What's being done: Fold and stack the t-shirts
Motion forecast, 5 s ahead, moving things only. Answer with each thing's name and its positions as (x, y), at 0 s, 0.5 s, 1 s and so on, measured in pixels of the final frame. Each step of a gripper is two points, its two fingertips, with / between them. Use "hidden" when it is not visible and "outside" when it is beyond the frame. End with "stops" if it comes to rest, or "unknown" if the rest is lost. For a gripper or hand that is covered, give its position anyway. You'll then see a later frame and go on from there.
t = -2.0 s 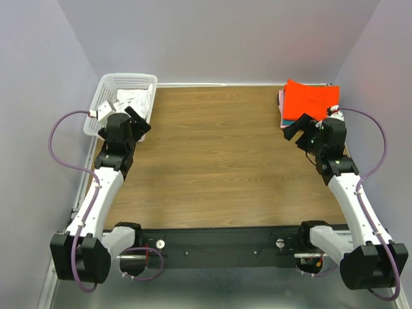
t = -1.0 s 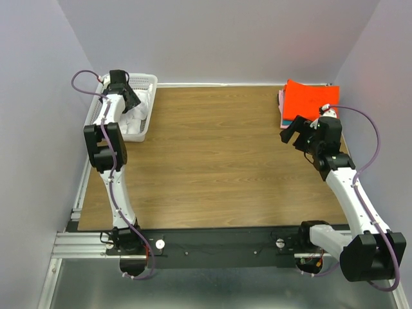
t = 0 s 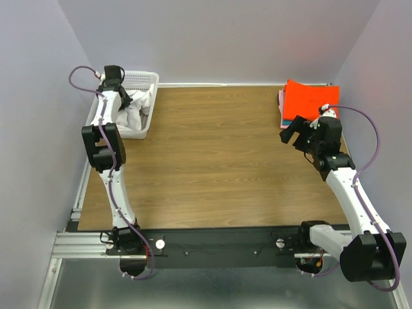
white t-shirt: (132, 108) (113, 57) (214, 113) (227, 145) (227, 145) (227, 145) (227, 144) (223, 137) (226, 142) (227, 150) (227, 152)
robot's left gripper: (124, 107)/(124, 107) (113, 47)/(113, 47) (185, 93)/(202, 94) (173, 144)/(192, 141) (168, 165)/(185, 160) (179, 167)/(187, 165) (185, 158)/(185, 158) (167, 112)/(167, 112) (154, 104)/(154, 104) (175, 131)/(193, 127) (169, 163)/(186, 158)
robot's right gripper: (282, 133)/(300, 140) (280, 131)/(299, 138) (286, 128)/(304, 134) (281, 136)/(300, 144) (283, 154)/(301, 165) (282, 168)/(299, 181) (289, 167)/(289, 167) (316, 116)/(316, 116) (335, 101)/(335, 101) (296, 137)/(296, 137) (298, 135)/(298, 135)

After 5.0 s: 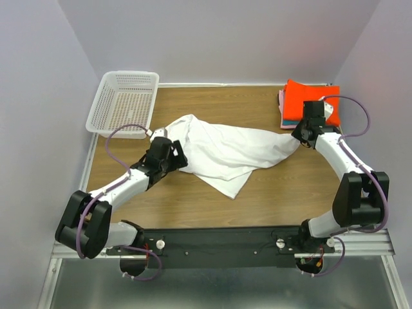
white t-shirt: (227, 152) (227, 152) (227, 151) (232, 142) (222, 120) (220, 104) (222, 128) (225, 151) (225, 153) (225, 153) (229, 159)
robot's left gripper: (169, 163)/(186, 158) (184, 167)/(186, 167) (185, 159)/(185, 159) (162, 110)/(162, 110) (122, 68)/(122, 68) (143, 29)/(143, 29) (143, 97)/(143, 97) (150, 166)/(167, 156) (171, 152)/(189, 146) (186, 170)/(204, 165) (185, 158)/(203, 152)
robot's right gripper: (298, 135)/(298, 135) (297, 137)/(297, 137) (297, 135)/(297, 135) (315, 107)/(315, 107) (355, 66)/(355, 66) (308, 52)/(308, 52) (306, 86)/(306, 86) (289, 145)/(309, 155) (275, 140)/(294, 148) (240, 128)/(257, 131) (242, 151)/(260, 154)

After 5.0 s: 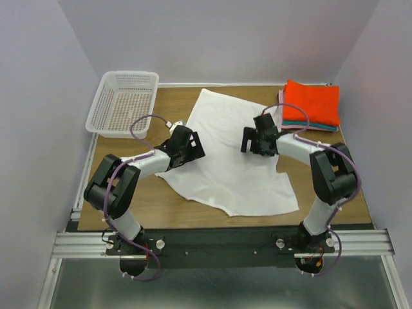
white t-shirt: (229, 159) (230, 168) (229, 175) (225, 171) (221, 164) (220, 155) (220, 153) (219, 156) stops
robot's left gripper: (185, 158)/(203, 152) (192, 135)/(210, 131) (182, 138)/(201, 134) (180, 159)/(198, 155) (174, 136)/(192, 132) (171, 126)/(189, 124) (186, 144)/(205, 143) (182, 181)/(201, 177) (170, 187)/(189, 182) (170, 191)/(189, 184) (181, 225)/(201, 217)
robot's right gripper: (242, 151)/(260, 154) (214, 203)/(233, 199) (233, 153)/(253, 157) (249, 151)/(269, 156) (252, 146)/(272, 151) (251, 137)/(270, 142) (251, 146)/(271, 150) (254, 167)/(274, 172) (259, 172)/(279, 177) (260, 164)/(280, 170) (260, 166)/(280, 171)

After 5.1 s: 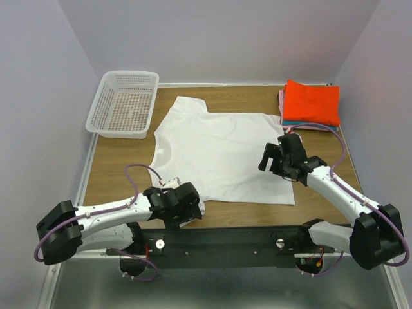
white t-shirt: (218, 159) (218, 158) (218, 158) (218, 157) (218, 156) (218, 156) (218, 151) (218, 145) (219, 142) stops
robot's left gripper: (180, 226)/(200, 218) (182, 223)/(196, 213) (187, 213)/(187, 213) (185, 209)/(185, 209) (186, 204)/(186, 204) (185, 202)/(185, 202) (184, 187)/(184, 187) (181, 166)/(181, 166) (181, 154)/(181, 154) (182, 149)/(182, 149) (178, 139)/(184, 139)
robot's right gripper: (260, 166)/(280, 172) (260, 168)/(280, 173) (260, 169)/(281, 174) (266, 180)/(284, 191) (270, 190)/(285, 205) (278, 195)/(281, 198) (280, 185)/(280, 185) (279, 169)/(279, 169) (278, 160)/(278, 160) (278, 156)/(278, 156) (277, 151)/(277, 151)

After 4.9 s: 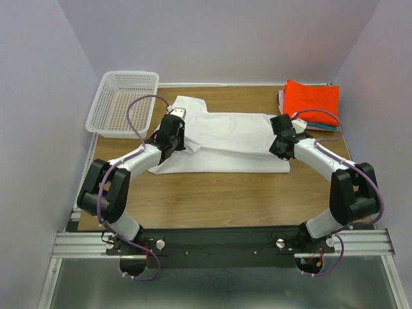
robot's left gripper: (180, 141)/(182, 142) (170, 135)/(185, 136) (170, 141)/(189, 141) (187, 147)/(204, 147) (181, 122)/(198, 121) (176, 139)/(195, 137) (178, 139)/(190, 137) (177, 139)/(180, 138) (176, 126)/(177, 126) (165, 126)/(184, 124) (177, 138)/(195, 137)
robot's right gripper: (277, 152)/(277, 152) (268, 139)/(284, 147) (261, 146)/(280, 153) (256, 148)/(274, 154) stops

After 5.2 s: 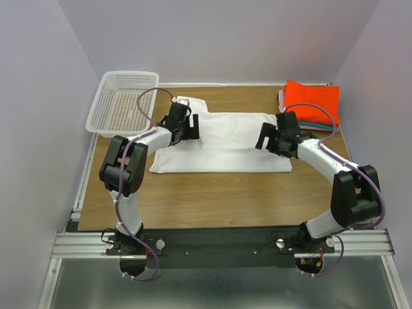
white t-shirt: (219, 140) (219, 140) (219, 140) (220, 148) (221, 162) (218, 172) (214, 176) (214, 176) (216, 177) (219, 178) (219, 178)
robot's left gripper: (179, 135)/(197, 134) (178, 127)/(196, 128) (174, 128)/(193, 126) (177, 154)/(195, 151) (179, 176)/(197, 172) (169, 196)/(188, 188) (168, 178)/(187, 170) (167, 137)/(187, 130) (169, 130)/(188, 124) (170, 125)/(188, 120) (166, 133)/(180, 129)
robot's right gripper: (257, 146)/(276, 152) (258, 147)/(277, 153) (255, 146)/(274, 151) (255, 154)/(273, 159) (259, 172)/(278, 179) (262, 181)/(280, 189) (262, 186)/(279, 196) (258, 169)/(275, 179) (257, 172)/(274, 182) (264, 170)/(281, 181) (263, 154)/(282, 163)

